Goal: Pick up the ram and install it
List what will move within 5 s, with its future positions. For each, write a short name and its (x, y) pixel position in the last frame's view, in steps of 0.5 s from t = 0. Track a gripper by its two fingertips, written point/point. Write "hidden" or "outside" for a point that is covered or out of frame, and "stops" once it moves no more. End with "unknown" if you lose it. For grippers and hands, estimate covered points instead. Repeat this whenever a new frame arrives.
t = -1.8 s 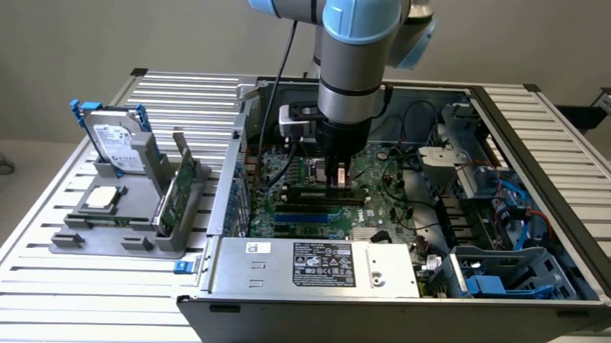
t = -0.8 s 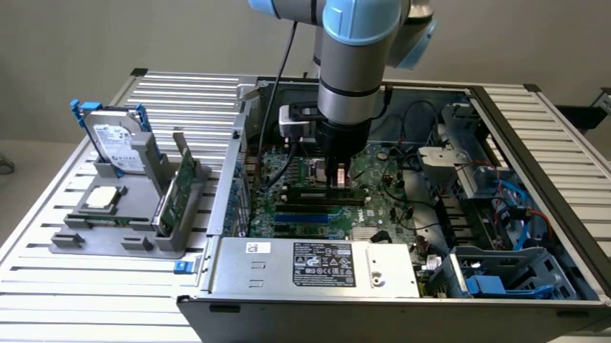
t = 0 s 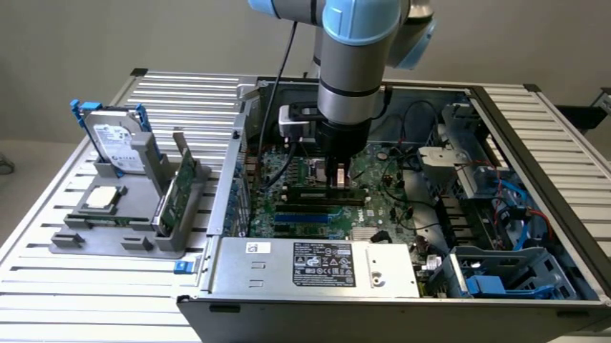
gripper: (331, 193)/(331, 195) (331, 193)/(331, 195) (331, 193)/(331, 195) (331, 194)/(331, 195) (331, 193)/(331, 196) (330, 188)/(331, 199) (330, 182)/(332, 196) (331, 176)/(332, 190) (332, 179)/(332, 182) stops

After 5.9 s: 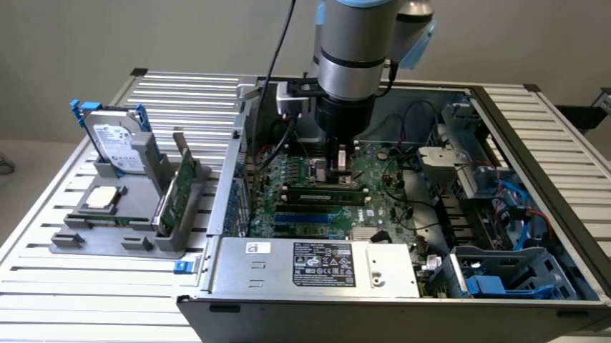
gripper: (331, 180)/(331, 181) (328, 181)/(328, 182) (325, 183)/(325, 183) (323, 184)/(323, 185) (322, 186)/(322, 186) stops

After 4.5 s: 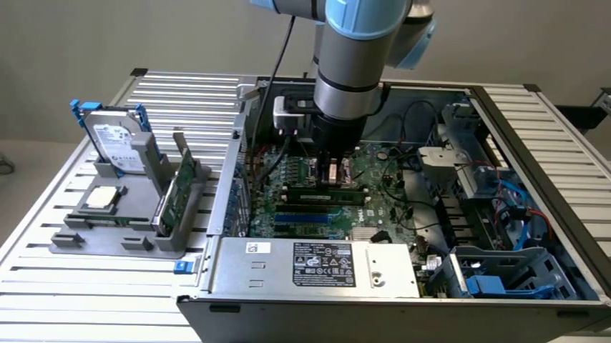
gripper: (321, 188)/(321, 189) (321, 189)/(321, 189) (321, 190)/(321, 190) (321, 190)/(321, 191) (322, 185)/(322, 185) (329, 183)/(329, 184) (338, 182)/(338, 182) stops

